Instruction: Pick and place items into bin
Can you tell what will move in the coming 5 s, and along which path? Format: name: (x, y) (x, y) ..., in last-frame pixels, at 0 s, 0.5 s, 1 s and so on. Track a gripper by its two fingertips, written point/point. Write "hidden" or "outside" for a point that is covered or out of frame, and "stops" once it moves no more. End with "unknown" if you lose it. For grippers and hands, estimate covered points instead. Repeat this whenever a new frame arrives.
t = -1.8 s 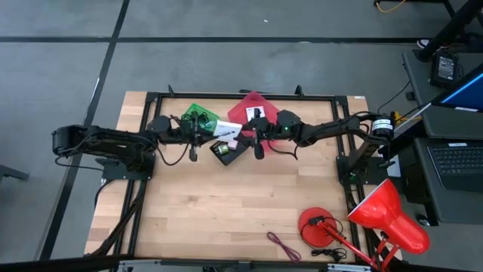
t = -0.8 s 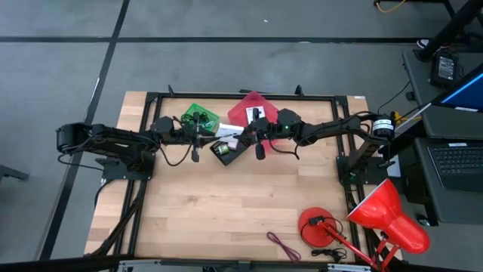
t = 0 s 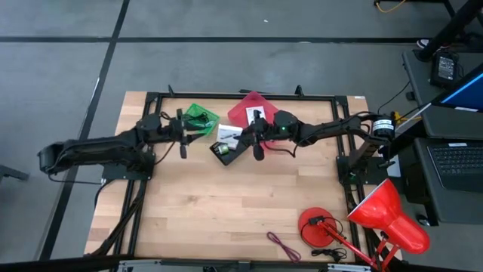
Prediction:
white adapter box: (229, 134) (245, 117) (255, 118) (261, 120) (265, 123) (266, 125) (268, 127) (269, 131) stops
robot's left gripper: (205, 129)/(206, 134) (201, 137)/(201, 137) (201, 136)/(201, 137) (202, 135)/(202, 135) (202, 135)/(202, 135) (202, 135)/(202, 135) (202, 135)/(202, 135) (202, 135)/(202, 135) (202, 135)/(202, 135) (202, 141)/(202, 141) (199, 163)/(199, 164)
robot's right gripper: (234, 138)/(234, 137) (249, 122)/(249, 121) (261, 121)/(262, 120) (268, 118)/(268, 118) (268, 123)/(268, 122) (268, 127)/(269, 126) (269, 125)/(273, 123) (268, 115)/(272, 111) (266, 148)/(268, 145) (280, 178)/(280, 178) (285, 211)/(285, 211)

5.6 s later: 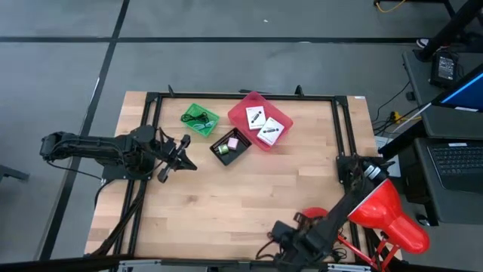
coiled purple cable: (285, 248) (285, 248) (285, 248) (285, 248) (285, 247) (281, 241) (277, 235) (273, 226) (267, 206) (261, 186) (257, 172)
robot's right gripper: (284, 241)/(284, 241) (290, 249)/(290, 248) (285, 255)/(290, 248) (287, 255)/(293, 245) (288, 250)/(294, 241) (289, 245)/(292, 239) (289, 241)/(289, 241) (280, 227)/(280, 227) (267, 210)/(267, 210) (261, 189)/(261, 189) (256, 170)/(256, 170)

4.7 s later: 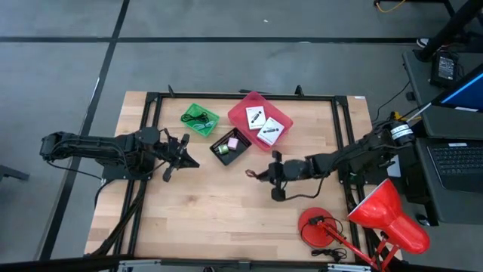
coiled purple cable: (258, 177) (257, 167) (257, 158) (254, 153) (250, 147) (241, 147) (233, 147) (229, 148) stops
robot's left gripper: (199, 166)/(199, 166) (203, 153)/(203, 153) (203, 141)/(203, 142) (204, 136)/(205, 143) (205, 135)/(206, 145) (213, 138)/(213, 148) (225, 139)/(225, 149) (231, 143)/(230, 153) (231, 144)/(230, 151) (231, 147)/(231, 149) (231, 145)/(231, 146)
robot's right gripper: (257, 179)/(257, 179) (256, 168)/(256, 168) (256, 160)/(256, 160) (251, 150)/(251, 150) (249, 147)/(249, 147) (249, 145)/(249, 145) (235, 147)/(235, 147) (230, 149)/(230, 149) stops

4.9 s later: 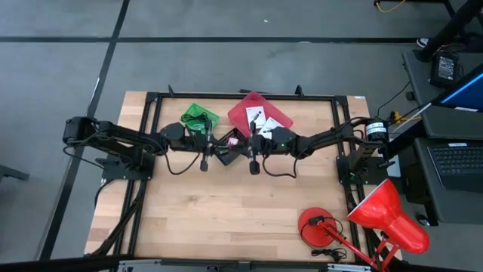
coiled purple cable: (229, 147) (224, 144) (209, 137) (207, 128) (205, 123) (203, 118) stops
robot's left gripper: (231, 147)/(231, 147) (225, 143)/(225, 143) (210, 136)/(210, 136) (206, 129)/(206, 130) (202, 123)/(202, 123) (202, 116)/(202, 116) (201, 116)/(201, 116) (199, 114)/(199, 114) stops
robot's right gripper: (230, 149)/(230, 148) (230, 153)/(230, 146) (235, 150)/(235, 146) (235, 148)/(235, 148) (242, 142)/(242, 142) (243, 136)/(243, 136) stops

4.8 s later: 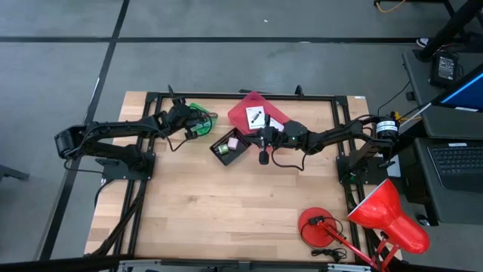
robot's left gripper: (196, 111)/(197, 115) (204, 117)/(204, 119) (202, 129)/(202, 129) (191, 123)/(191, 124) (186, 125)/(186, 125) (190, 142)/(190, 142) (191, 139)/(191, 139) stops
robot's right gripper: (243, 137)/(243, 137) (243, 137)/(243, 137) (244, 133)/(244, 133) (248, 122)/(248, 122) (250, 129)/(250, 129) (248, 141)/(248, 141) (255, 142)/(255, 142) (289, 151)/(289, 151) (296, 157)/(296, 157) (295, 158)/(295, 158) (304, 167)/(304, 167)

